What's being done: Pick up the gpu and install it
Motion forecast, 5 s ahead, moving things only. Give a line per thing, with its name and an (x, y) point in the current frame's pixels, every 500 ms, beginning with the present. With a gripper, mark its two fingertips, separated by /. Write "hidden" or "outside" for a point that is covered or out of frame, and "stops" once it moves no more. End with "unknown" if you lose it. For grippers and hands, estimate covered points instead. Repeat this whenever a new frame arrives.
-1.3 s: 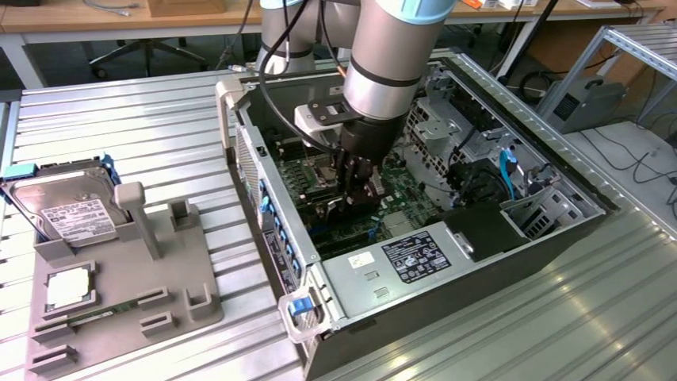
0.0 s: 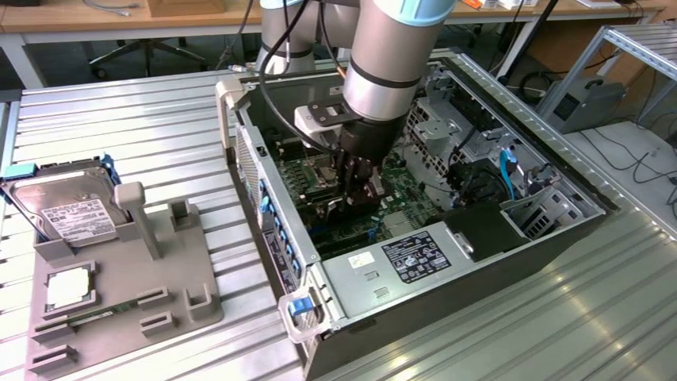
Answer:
gripper: (341, 198)/(346, 206) (341, 198)/(346, 207) (340, 198)/(345, 207) (339, 198)/(344, 207) (338, 199)/(342, 207) (337, 199)/(342, 208) (337, 200)/(342, 209) (332, 187)/(349, 218) (333, 169)/(354, 205) (334, 161)/(356, 198) (334, 158)/(356, 194)

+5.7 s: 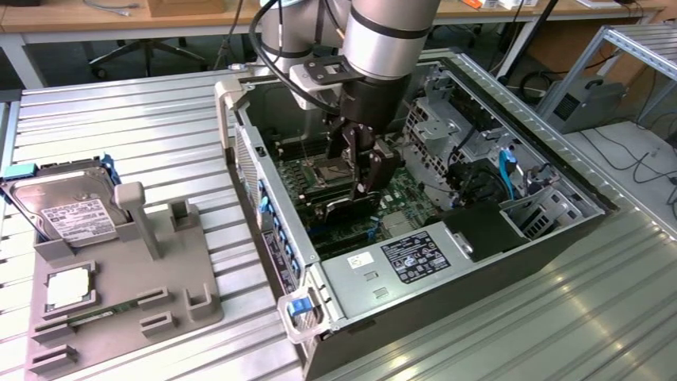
gripper: (334, 157)/(356, 194) (334, 157)/(356, 194) (337, 165)/(352, 191) (339, 172)/(348, 186) (343, 178)/(344, 180) (343, 179)/(344, 179) (343, 180)/(343, 180) (342, 184)/(342, 185) (341, 188)/(342, 188) stops

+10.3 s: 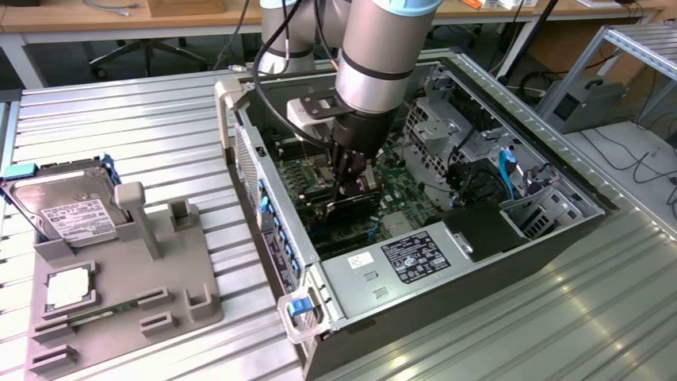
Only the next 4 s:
gripper: (339, 196)/(339, 197) (338, 196)/(339, 197) (339, 195)/(339, 195) (340, 191)/(340, 191) (342, 184)/(342, 184) (344, 176)/(344, 177) (346, 169)/(346, 169) stops

